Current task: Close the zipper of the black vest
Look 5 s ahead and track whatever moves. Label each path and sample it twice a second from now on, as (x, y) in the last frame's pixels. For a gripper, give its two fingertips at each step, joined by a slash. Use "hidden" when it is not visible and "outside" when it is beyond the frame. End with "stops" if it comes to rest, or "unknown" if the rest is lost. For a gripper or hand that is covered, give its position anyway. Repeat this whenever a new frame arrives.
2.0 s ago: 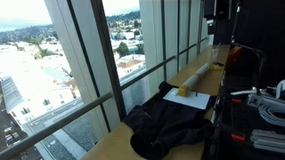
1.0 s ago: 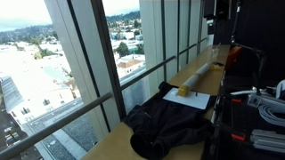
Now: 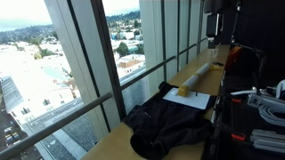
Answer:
gripper: (215, 43)/(211, 48) (200, 58)/(197, 64) (194, 77)/(190, 83) (191, 83)/(185, 88) (192, 87)/(187, 92) (189, 90)/(185, 95) (181, 96)/(178, 102) (177, 101)/(175, 108) (174, 104)/(172, 110) (176, 105)/(173, 112) (177, 106)/(176, 111)

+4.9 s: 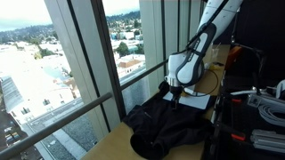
small zipper pull: (174, 107) (174, 107) (173, 108) (172, 111) (169, 118) (164, 126) (159, 132) (154, 138) (151, 145) (149, 149) (149, 151)
gripper: (177, 105)/(175, 111) (176, 108)/(176, 110) (176, 108)/(176, 109) (174, 112)/(174, 112) (170, 117)/(170, 118) (164, 125)/(164, 126) (160, 130)/(160, 131) (154, 134)/(154, 135) (151, 141)/(151, 142) (150, 145)/(150, 147) (147, 146)/(147, 155)

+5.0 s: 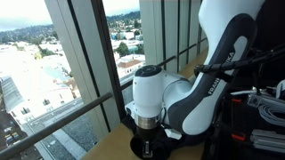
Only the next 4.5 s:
small zipper pull: (149, 151) (151, 146) stops
gripper: (147, 146)/(147, 155) (155, 127)/(155, 145) (170, 103)/(170, 117) (185, 88)/(184, 99) (192, 76)/(191, 84) (194, 65)/(193, 71) (200, 60)/(200, 65) stops

